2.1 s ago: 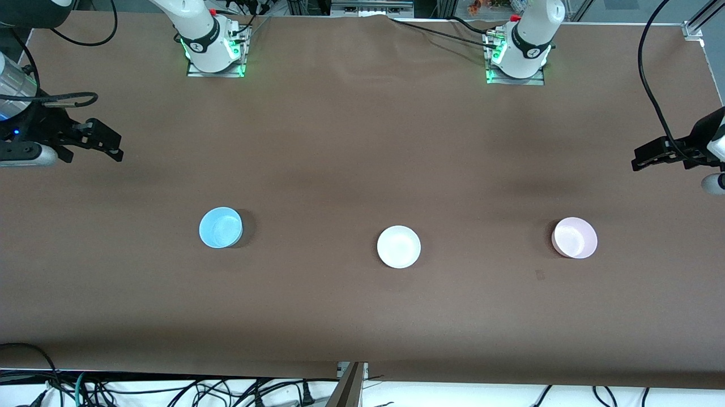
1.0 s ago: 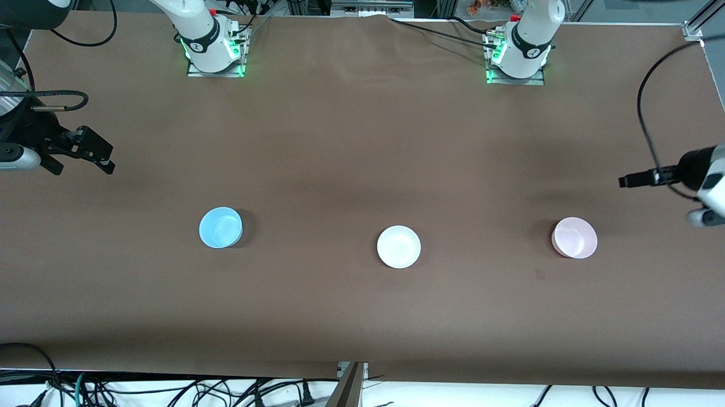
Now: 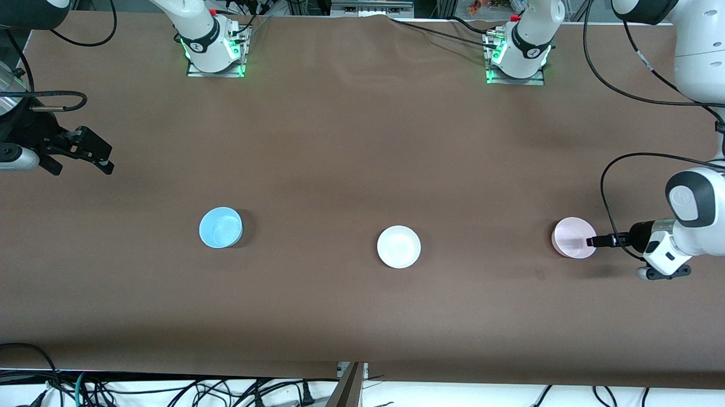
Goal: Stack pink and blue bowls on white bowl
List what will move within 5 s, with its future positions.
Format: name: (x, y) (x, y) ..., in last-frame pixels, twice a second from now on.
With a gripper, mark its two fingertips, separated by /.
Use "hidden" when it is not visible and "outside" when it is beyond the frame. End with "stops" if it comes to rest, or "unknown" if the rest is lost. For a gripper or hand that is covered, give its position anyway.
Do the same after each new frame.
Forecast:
pink bowl: (574, 237) (574, 237) (573, 238) (562, 243) (512, 245) (423, 242) (399, 242) stops
robot's left gripper: (589, 242)/(616, 239) (580, 241)/(605, 240) (588, 240)/(599, 240) (589, 241)/(590, 241) (522, 248)/(523, 248) (440, 239)/(441, 239) (415, 237)/(416, 237) stops
robot's right gripper: (62, 171)/(109, 170) (62, 171)/(109, 170) (63, 171)/(109, 170) (64, 172)/(110, 172) (62, 177)/(108, 177) (65, 176)/(111, 175) (84, 183)/(127, 182) (99, 183)/(140, 181) (119, 204)/(157, 200) (142, 227)/(177, 222) (174, 231)/(203, 228)

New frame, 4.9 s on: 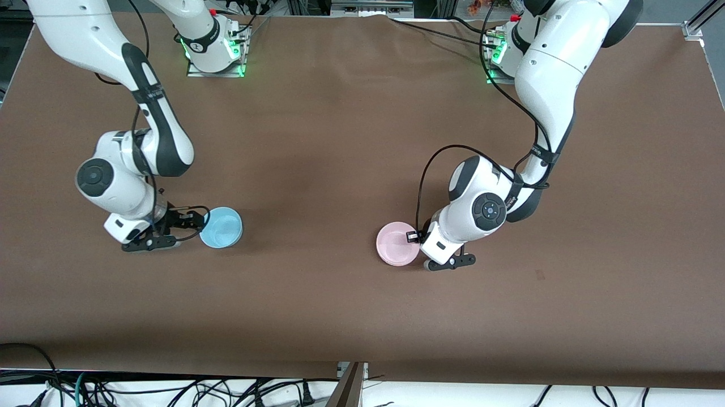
blue bowl: (221, 227) (221, 227) (221, 227) (248, 235) (323, 233) (375, 235) (391, 237) (395, 240) stops
robot's left gripper: (416, 239)/(417, 239) (412, 244)/(428, 242) (468, 245)/(500, 236) (590, 203)/(629, 192) (628, 174)/(672, 164) (626, 175)/(669, 166) stops
robot's right gripper: (170, 232)/(200, 228) (188, 231)/(213, 229) (199, 232)/(207, 231) (232, 237)/(233, 237) (305, 230)/(305, 230) (365, 227)/(365, 227) (378, 232)/(378, 232) (379, 231)/(380, 231) (379, 232)/(380, 233) (375, 233)/(382, 237) (366, 233)/(384, 241)

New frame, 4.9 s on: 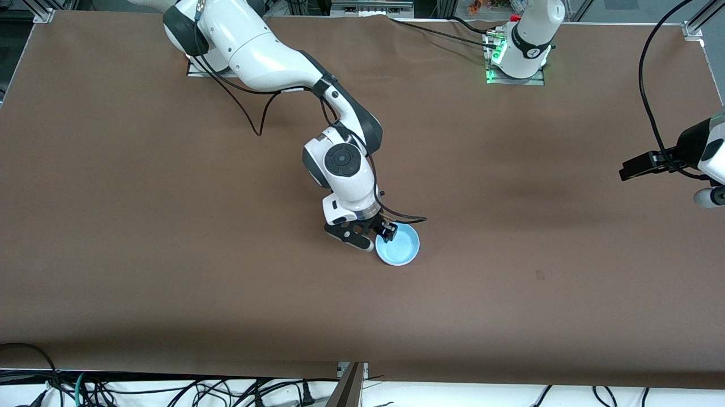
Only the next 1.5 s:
robot's right gripper: (368, 231)/(386, 239) (286, 238)/(319, 251) (133, 181)/(176, 184) unknown

